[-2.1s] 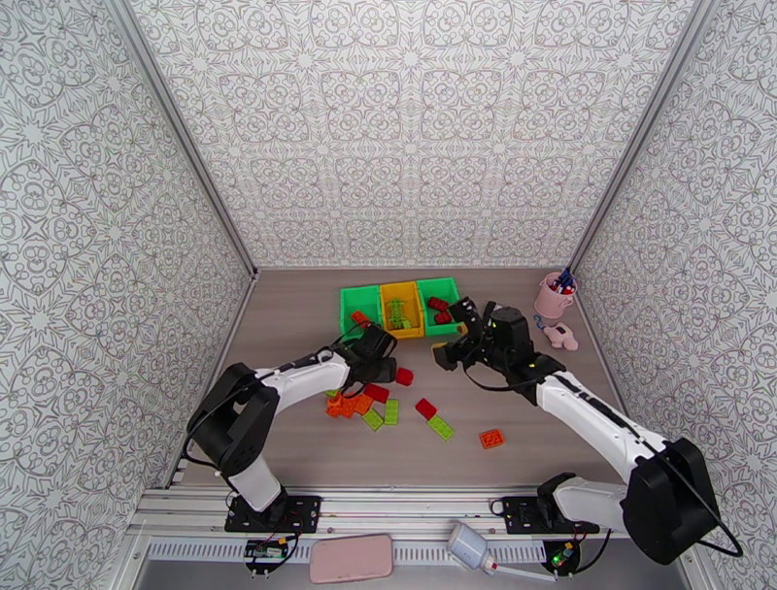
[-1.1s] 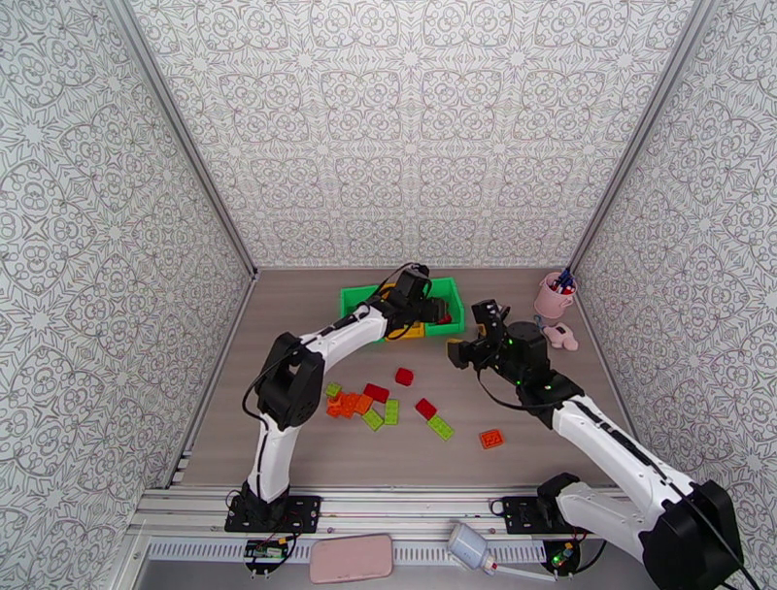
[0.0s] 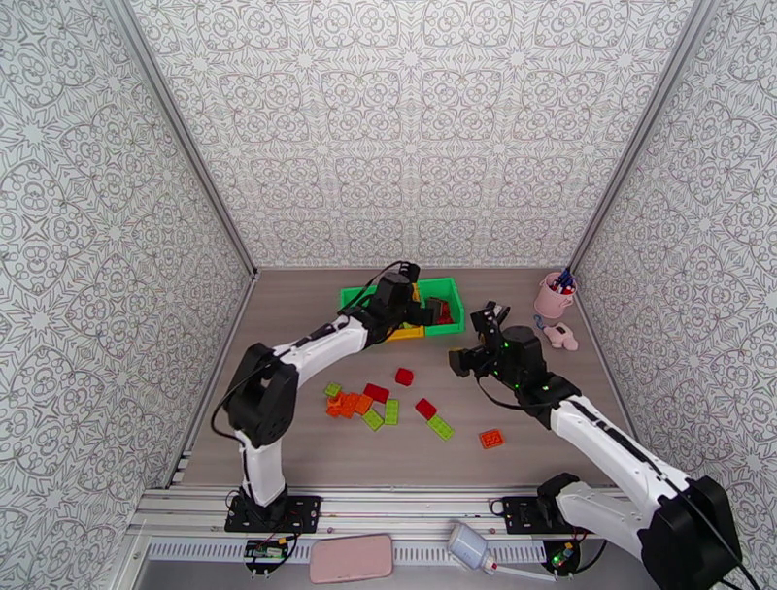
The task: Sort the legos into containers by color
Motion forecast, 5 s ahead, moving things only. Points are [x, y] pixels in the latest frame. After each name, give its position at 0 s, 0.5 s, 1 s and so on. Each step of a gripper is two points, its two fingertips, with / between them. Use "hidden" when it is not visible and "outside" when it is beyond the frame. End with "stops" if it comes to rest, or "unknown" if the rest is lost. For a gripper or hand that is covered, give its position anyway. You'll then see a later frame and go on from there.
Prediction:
square red lego brick: [404, 376] [404, 376] [404, 376] hidden hidden hidden [436, 308] [436, 305] [433, 312] hidden [433, 312]
left gripper: [407, 291]/[433, 313] [351, 311]/[384, 326] [295, 330]/[335, 339] [297, 334]/[338, 342] [307, 336]/[347, 346] [338, 344]/[373, 357] [361, 349]/[393, 368] [367, 350]/[399, 374] [341, 347]/[376, 361] [322, 364]/[347, 374] [322, 382]/[344, 386]
right gripper: [482, 336]/[455, 352] [435, 349]/[427, 372] [387, 362]/[399, 392] [391, 368]/[399, 385] [398, 359]/[404, 374] [421, 325]/[423, 339] [438, 300]/[436, 314] [441, 295]/[437, 308] [456, 285]/[435, 306] [432, 320]/[414, 345] [427, 333]/[413, 358]

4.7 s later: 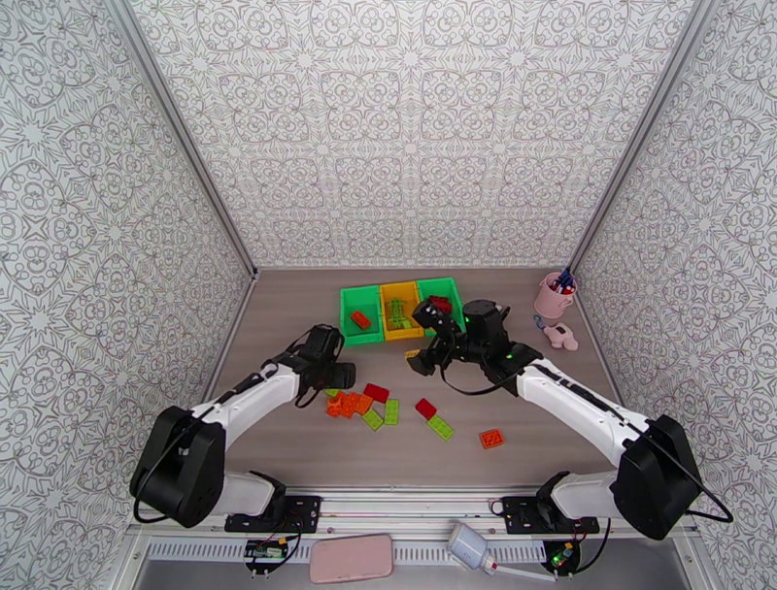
small lime green lego brick: [333, 390] [333, 390] [331, 391] [330, 392] [330, 393] hidden hidden hidden [398, 301] stops
left gripper: [322, 375]/[346, 381] [323, 387]/[342, 390] [323, 389]/[340, 391] [323, 391]/[338, 392] [326, 387]/[340, 389] [347, 356]/[360, 360] [386, 308]/[399, 313] [389, 301]/[408, 306] [364, 313]/[394, 328] [322, 344]/[358, 356] [318, 347]/[353, 362]
right gripper: [426, 330]/[412, 354] [427, 335]/[414, 361] [427, 335]/[414, 361] [427, 335]/[414, 362] [429, 335]/[414, 361] [437, 336]/[418, 359] [452, 336]/[429, 355] [464, 336]/[438, 353] [462, 338]/[438, 358] [431, 374]/[421, 402] [426, 391]/[422, 411]

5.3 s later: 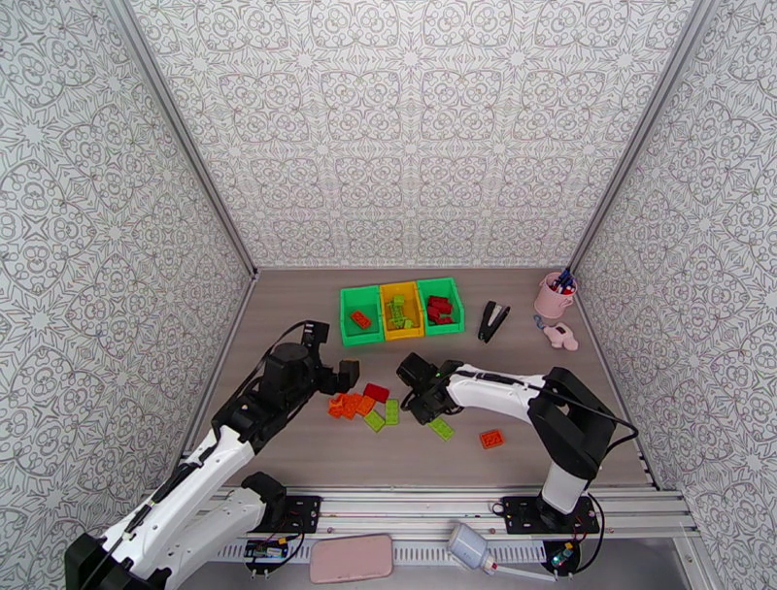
left gripper: [316, 348]/[350, 365] [331, 353]/[363, 365] [359, 354]/[391, 375] [359, 354]/[391, 374] [339, 357]/[371, 374] [330, 376]/[357, 390] [327, 397]/[347, 401] [327, 404]/[343, 406] [331, 387]/[344, 390] [335, 359]/[349, 362] [342, 326]/[357, 330]
right gripper: [424, 402]/[422, 416] [425, 362]/[421, 376] [439, 300]/[433, 314] [442, 297]/[435, 307] [456, 288]/[435, 306] [438, 331]/[418, 352] [434, 337]/[414, 360] [432, 337]/[413, 362] [433, 336]/[412, 359] [434, 333]/[412, 355] [442, 331]/[416, 350]

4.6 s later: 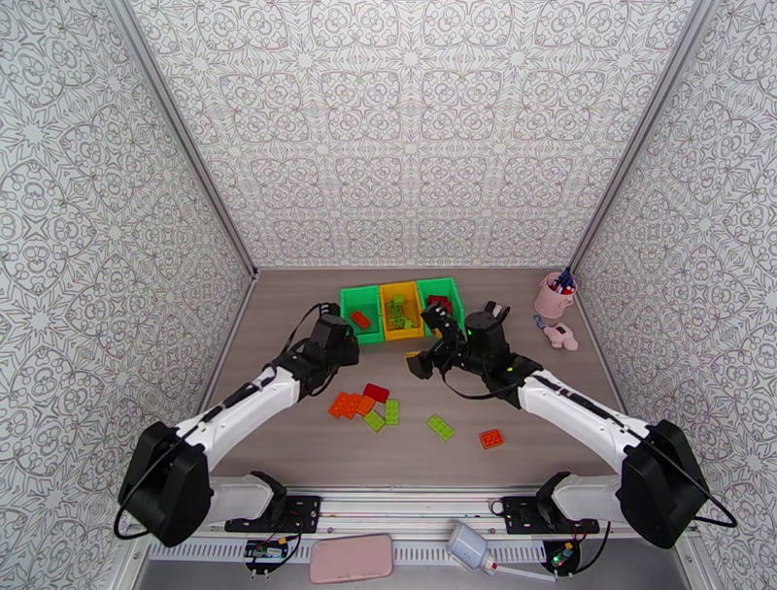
orange lego brick: [490, 438] [490, 438] [490, 438] [490, 438] [490, 438] [489, 438] hidden hidden hidden [388, 307] [372, 303]
left gripper: [336, 353]/[350, 357] [343, 319]/[359, 323] [351, 308]/[376, 321] [377, 348]/[399, 379] [399, 380]/[412, 429] [404, 385]/[413, 439] [389, 381]/[405, 432] [364, 373]/[392, 419] [342, 371]/[377, 408] [330, 375]/[365, 400] [325, 376]/[362, 397]
right gripper: [435, 333]/[412, 354] [443, 330]/[418, 349] [464, 339]/[439, 359] [486, 379]/[465, 396] [498, 424]/[475, 428] [499, 437]/[478, 437] [484, 410]/[469, 415] [463, 368]/[450, 377] [429, 326]/[422, 340] [386, 300]/[388, 316] [370, 297]/[372, 313]

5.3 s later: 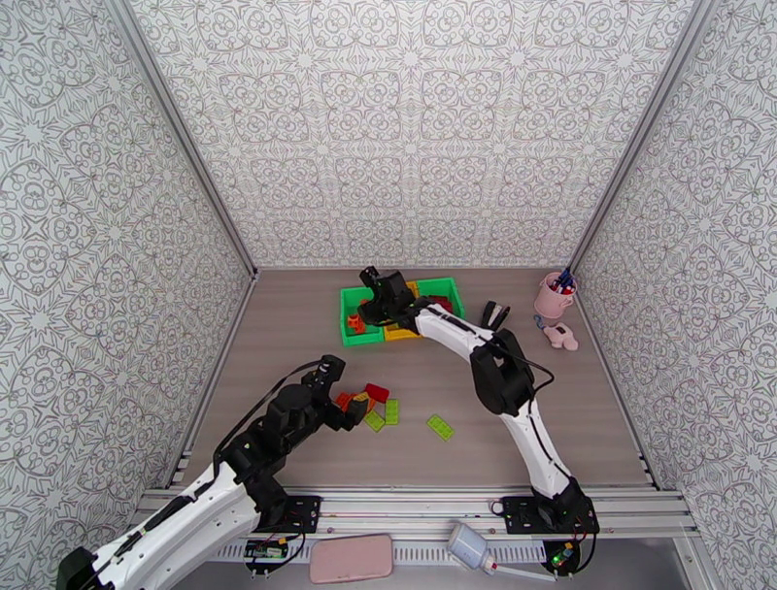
long lime green lego brick: [441, 427] [441, 427] [441, 427] [441, 427] [441, 427] hidden hidden hidden [402, 305] stops
left gripper: [325, 376]/[362, 397] [328, 376]/[363, 397] [331, 376]/[365, 399] [334, 376]/[368, 402] [338, 376]/[370, 404] [350, 377]/[381, 407] [358, 377]/[389, 408] [351, 376]/[382, 403] [344, 374]/[376, 398] [318, 367]/[354, 385] [296, 366]/[334, 379]
right gripper: [368, 297]/[368, 314] [399, 317]/[392, 344] [414, 351]/[406, 373] [428, 385]/[420, 402] [442, 419]/[435, 431] [431, 372]/[424, 384] [422, 331]/[414, 345] [417, 316]/[407, 333] [412, 302]/[400, 322] [396, 333]/[396, 358] [375, 371]/[389, 397]

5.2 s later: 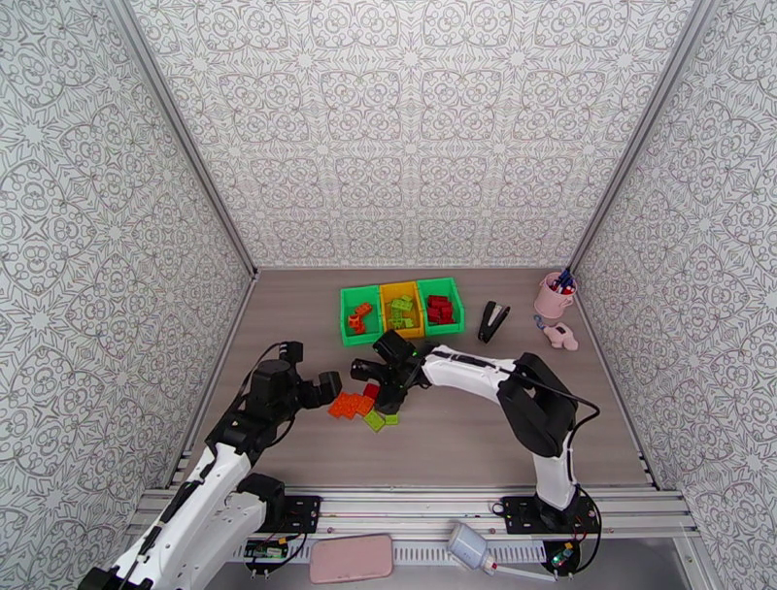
large red lego brick: [376, 393] [376, 392] [375, 391] [395, 353] [418, 319] [438, 295] [433, 293] stops
left gripper: [291, 368]/[330, 380] [293, 368]/[331, 381] [295, 369]/[332, 382] [327, 371]/[359, 384] [351, 370]/[383, 385] [365, 367]/[399, 385] [364, 367]/[398, 384] [347, 364]/[382, 379] [314, 361]/[353, 372] [300, 362]/[340, 370] [290, 364]/[331, 370]
right gripper: [367, 380]/[385, 404] [368, 381]/[383, 402] [370, 381]/[382, 400] [393, 344]/[400, 364] [418, 312]/[419, 331] [442, 289]/[435, 305] [437, 287]/[430, 300] [445, 291]/[429, 311] [409, 339]/[412, 371] [387, 374]/[404, 404] [370, 403]/[398, 426]

